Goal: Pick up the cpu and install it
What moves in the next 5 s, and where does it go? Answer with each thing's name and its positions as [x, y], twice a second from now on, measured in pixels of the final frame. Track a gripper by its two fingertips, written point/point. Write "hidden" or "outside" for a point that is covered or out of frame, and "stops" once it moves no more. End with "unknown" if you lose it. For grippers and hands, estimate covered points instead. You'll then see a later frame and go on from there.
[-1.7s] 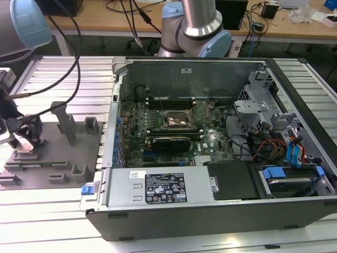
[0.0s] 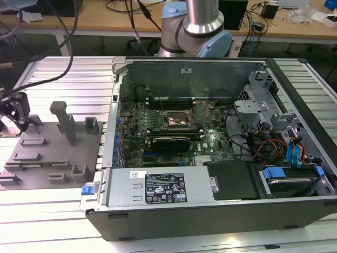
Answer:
silver square CPU: [9, 130] [4, 123] [0, 117] hidden hidden hidden hidden hidden hidden hidden [4, 74]
gripper: [25, 130]/[5, 131] [20, 124]/outside [15, 117]/outside [8, 109]/outside [2, 101]/outside outside outside outside [2, 76]/outside [11, 76]/outside [22, 76]/outside

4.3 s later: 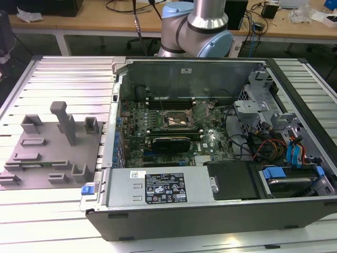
silver square CPU: hidden [2, 74] [10, 74] [20, 74] [26, 74] [33, 74] [39, 74] [43, 74] [48, 74] [55, 74] [62, 74]
gripper: [7, 76]/outside [20, 76]/outside [27, 76]/[1, 76] [38, 76]/[12, 76] [47, 76]/[21, 76] [52, 76]/[27, 76] [57, 76]/[31, 76] [61, 76]/[35, 76] [64, 76]/[38, 76] [69, 76]/[44, 76] [76, 76]/[51, 76]

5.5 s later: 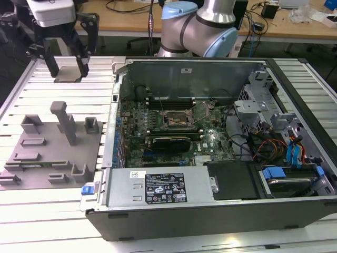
silver square CPU: [68, 74] [78, 74] [87, 74] [96, 74] [105, 74] [117, 74] [128, 74] [136, 74] [146, 74] [152, 75] [154, 76]
gripper: [84, 76]/[59, 76] [93, 76]/[68, 76] [102, 76]/[77, 76] [110, 76]/[86, 76] [119, 76]/[94, 76] [130, 76]/[106, 76] [140, 76]/[116, 76] [149, 76]/[125, 76] [159, 76]/[135, 76] [164, 76]/[140, 76] [164, 77]/[141, 77]

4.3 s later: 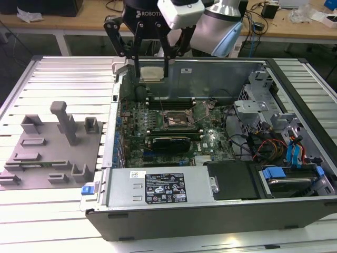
silver square CPU: [152, 74] [153, 75] [156, 77] [159, 79] [162, 81] [166, 83] [169, 85] [172, 87] [175, 90] [177, 93] [180, 95]
gripper: [164, 76]/[140, 76] [164, 76]/[140, 77] [166, 78]/[143, 78] [169, 80]/[146, 80] [172, 82]/[149, 82] [176, 84]/[153, 84] [180, 86]/[157, 87] [182, 89]/[160, 89] [185, 92]/[164, 92] [187, 94]/[166, 94] [189, 96]/[169, 97]

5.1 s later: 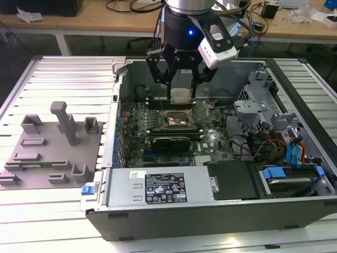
silver square CPU: [181, 96] [183, 98] [184, 99] [185, 101] [186, 102] [187, 104] [188, 105] [187, 104] [186, 103] stops
gripper: [190, 97]/[169, 97] [192, 99]/[172, 99] [194, 101]/[174, 101] [196, 103]/[176, 103] [197, 104]/[177, 105] [197, 107]/[177, 107] [196, 107]/[177, 107] [195, 106]/[176, 106] [194, 104]/[176, 105] stops

